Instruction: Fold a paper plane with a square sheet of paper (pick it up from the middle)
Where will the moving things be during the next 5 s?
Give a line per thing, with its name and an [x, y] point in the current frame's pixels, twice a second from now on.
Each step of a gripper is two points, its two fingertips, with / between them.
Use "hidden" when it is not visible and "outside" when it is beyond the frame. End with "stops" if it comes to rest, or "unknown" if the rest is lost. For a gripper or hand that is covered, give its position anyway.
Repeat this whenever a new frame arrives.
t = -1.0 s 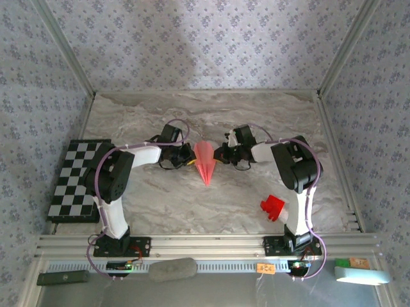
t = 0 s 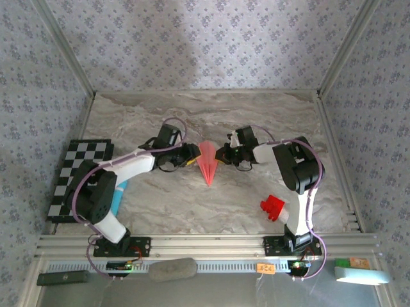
red folded paper plane: [208, 160] [208, 161] [208, 161] [208, 162] [208, 163] [203, 162] [199, 162] [197, 158] [195, 142] [194, 127] [195, 126]
robot's left gripper: [195, 159]/[200, 155] [200, 167]/[206, 162] [204, 169]/[211, 165] [205, 172]/[212, 169] [206, 170]/[209, 168] [201, 168]/[202, 167] [194, 166]/[196, 166] [194, 169]/[196, 169] [192, 144]/[193, 144] [191, 135]/[193, 135] [188, 136]/[193, 136]
robot's right gripper: [215, 158]/[215, 158] [215, 158]/[215, 158] [214, 158]/[215, 158] [213, 155]/[213, 156] [212, 156]/[213, 157] [218, 145]/[227, 150] [223, 147]/[232, 152] [224, 147]/[233, 151] [231, 143]/[247, 148] [235, 144]/[252, 148] [234, 145]/[250, 150]

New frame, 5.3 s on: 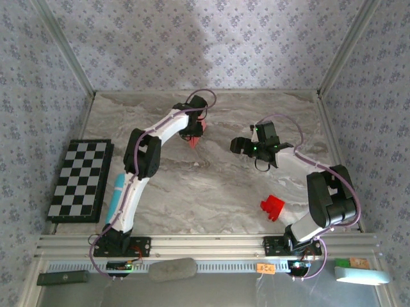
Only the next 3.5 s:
robot's left gripper: [188, 135]/[195, 135] [189, 133]/[197, 132] [187, 130]/[197, 129] [174, 114]/[191, 111] [114, 147]/[137, 138] [108, 156]/[131, 150] [113, 151]/[135, 149] [117, 147]/[138, 146]
robot's right gripper: [234, 146]/[250, 150] [233, 147]/[250, 151] [234, 146]/[250, 151] [240, 133]/[260, 137] [272, 135]/[296, 140] [279, 152]/[302, 156] [276, 146]/[299, 148] [277, 145]/[299, 147]

